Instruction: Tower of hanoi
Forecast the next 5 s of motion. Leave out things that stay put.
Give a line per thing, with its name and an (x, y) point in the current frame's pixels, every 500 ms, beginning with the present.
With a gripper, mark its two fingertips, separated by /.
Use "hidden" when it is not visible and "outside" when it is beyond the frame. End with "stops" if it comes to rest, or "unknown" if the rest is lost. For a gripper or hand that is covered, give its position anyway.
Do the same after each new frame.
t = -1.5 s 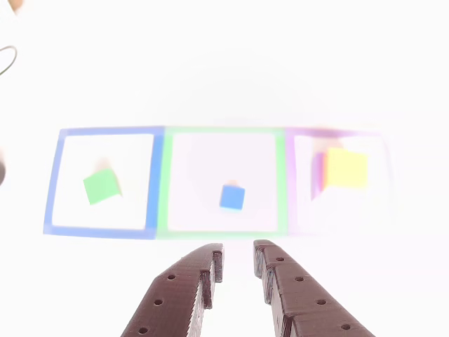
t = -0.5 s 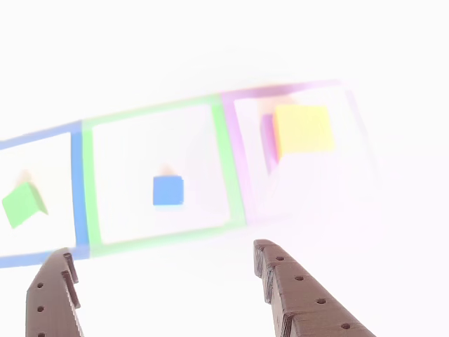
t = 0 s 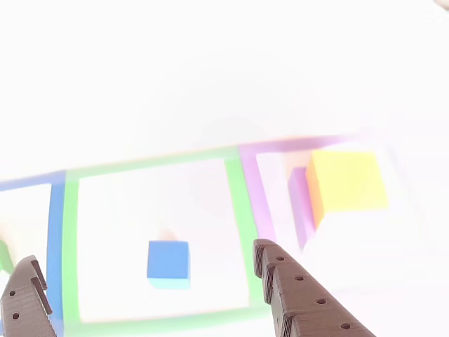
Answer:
small blue cube: (168, 265) (162, 271) (156, 278) (156, 285) (161, 289) (167, 270) (185, 262) (197, 243) (208, 244) (218, 248) (218, 249)
orange block: (346, 190) (361, 186) (376, 183) (397, 184) (418, 184) (431, 165) (446, 159) (448, 145) (448, 148) (448, 164) (437, 222)
black robot gripper: (33, 258)/(258, 242) (29, 259)/(258, 241) (24, 260)/(258, 241) (29, 258)/(258, 241) (41, 255)/(258, 241) (51, 252)/(258, 241) (75, 248)/(258, 241) (116, 243)/(258, 241) (149, 242)/(259, 241) (177, 242)/(260, 241) (177, 242)/(260, 242)

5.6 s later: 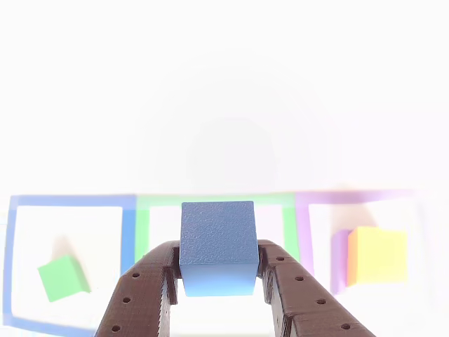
small blue cube: (218, 249) (218, 249) (218, 249) (218, 249) (218, 249) (218, 249) (218, 249) (218, 249) (218, 249) (208, 256) (180, 303)
orange block: (377, 258) (400, 233) (440, 264) hidden hidden hidden hidden hidden hidden hidden hidden
black robot gripper: (177, 243)/(260, 242) (177, 243)/(260, 242) (177, 242)/(260, 242) (177, 242)/(260, 242) (177, 242)/(260, 241) (177, 242)/(260, 241) (177, 242)/(260, 241) (177, 242)/(260, 241) (177, 242)/(260, 241) (110, 246)/(259, 241) (122, 244)/(258, 242)

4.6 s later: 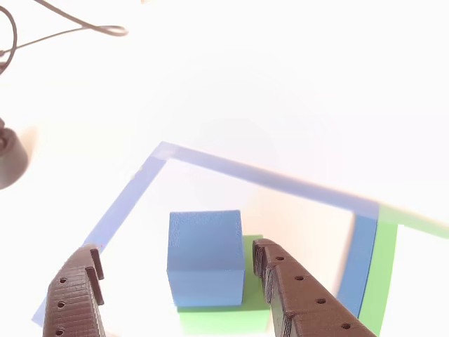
small blue cube: (206, 258) (174, 315) (146, 270) (90, 238) (21, 248) hidden hidden hidden hidden hidden hidden
orange block: hidden hidden (425, 270) (324, 180) (234, 145) (170, 177) (152, 237) (145, 235) (136, 240) (136, 260) (145, 259)
black robot gripper: (93, 246)/(258, 241) (129, 244)/(258, 242) (205, 244)/(258, 242) (208, 245)/(258, 243) (151, 242)/(258, 242) (52, 253)/(258, 242) (38, 256)/(258, 242) stops

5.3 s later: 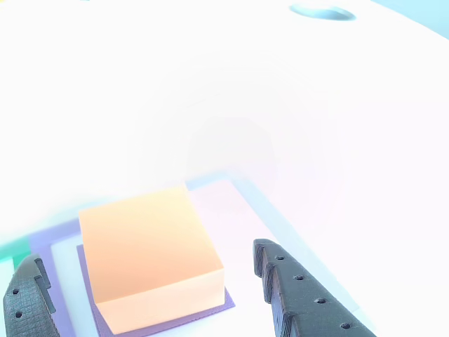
small blue cube: hidden hidden hidden hidden hidden hidden hidden (59, 220) (34, 228) hidden hidden
orange block: (151, 259) (168, 259) (180, 250) (190, 244) stops
black robot gripper: (38, 256)/(258, 241) (57, 252)/(258, 241) (105, 244)/(258, 241) (117, 244)/(262, 241) stops

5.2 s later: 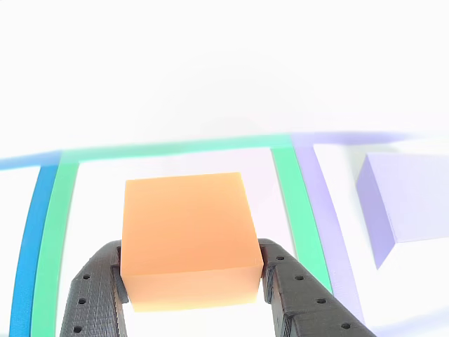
small blue cube: hidden hidden hidden hidden hidden (65, 211) (170, 139) (190, 114) (160, 179) (137, 226) (139, 257)
orange block: (190, 243) (190, 243) (189, 244) (177, 287) (191, 286) (243, 218) (310, 169) (333, 159) (353, 233) (368, 282) (375, 313)
black robot gripper: (118, 243)/(262, 241) (118, 243)/(262, 241) (118, 243)/(261, 241) (89, 246)/(259, 241) (114, 248)/(258, 242) (218, 245)/(258, 242) (220, 246)/(258, 243) (154, 243)/(258, 242) (52, 253)/(258, 242) (39, 256)/(258, 241) (39, 256)/(258, 241)

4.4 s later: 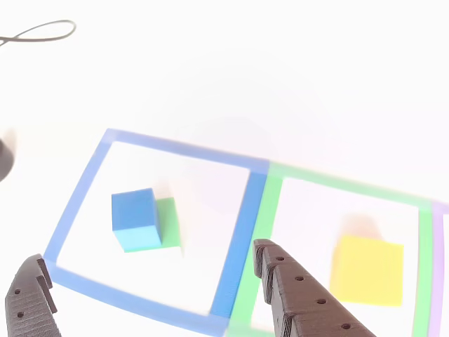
small blue cube: (136, 220) (138, 251) (145, 273) (165, 262) (173, 268) (180, 271) (187, 275) (196, 273) (205, 269) (210, 272) (217, 274)
orange block: (366, 276) (373, 307) (388, 332) (428, 332) (444, 336) (445, 336) (447, 335) (448, 334) hidden hidden hidden
black robot gripper: (39, 256)/(258, 242) (39, 256)/(258, 241) (39, 256)/(258, 241) (39, 256)/(258, 241) (39, 256)/(258, 241) (39, 256)/(258, 241) (39, 256)/(258, 241) (39, 256)/(258, 241) (54, 252)/(258, 241) (98, 246)/(258, 241) (152, 242)/(259, 241)

